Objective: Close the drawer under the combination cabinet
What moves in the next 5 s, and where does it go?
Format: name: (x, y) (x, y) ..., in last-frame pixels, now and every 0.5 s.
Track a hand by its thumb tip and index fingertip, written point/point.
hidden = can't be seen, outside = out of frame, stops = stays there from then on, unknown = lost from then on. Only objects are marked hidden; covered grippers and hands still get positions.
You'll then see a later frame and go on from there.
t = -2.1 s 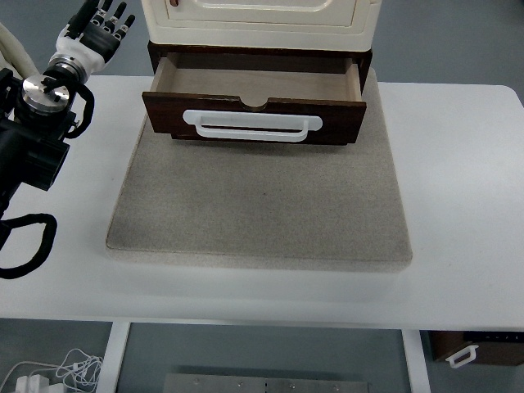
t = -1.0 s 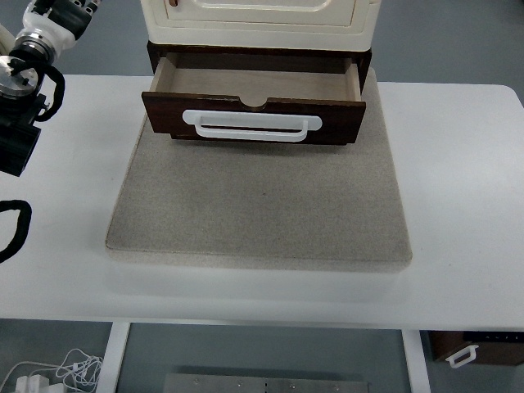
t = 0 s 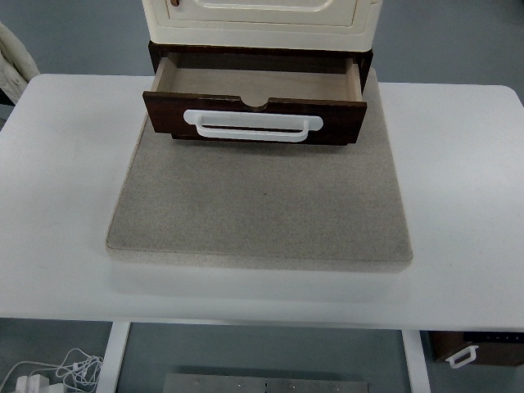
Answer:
dark wooden drawer with white handle: (255, 101) (255, 101) (255, 101) (255, 101) (255, 101) (255, 101) (255, 101) (255, 99) (256, 93) (257, 85) (258, 81)
black and white robot hand: outside outside outside (380, 80)/(436, 35) (322, 232)/(395, 171) (255, 246)/(312, 205) (246, 232)/(295, 193) (246, 222)/(291, 183) (246, 204)/(287, 164) (244, 185)/(280, 143) (240, 174)/(272, 130)

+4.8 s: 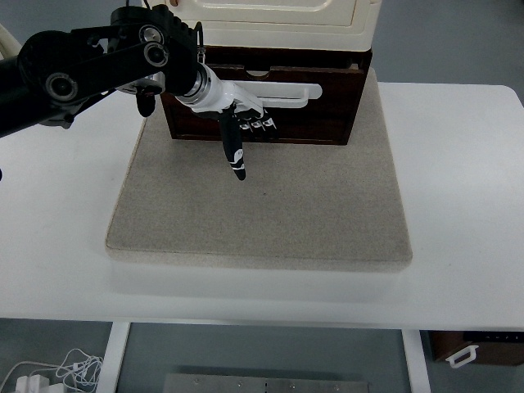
black and white robot hand: (242, 179)/(276, 136) (238, 168)/(268, 124) (237, 161)/(265, 116) (264, 164)/(300, 117) (327, 142)/(372, 88) outside outside outside outside outside (87, 0)/(96, 0)

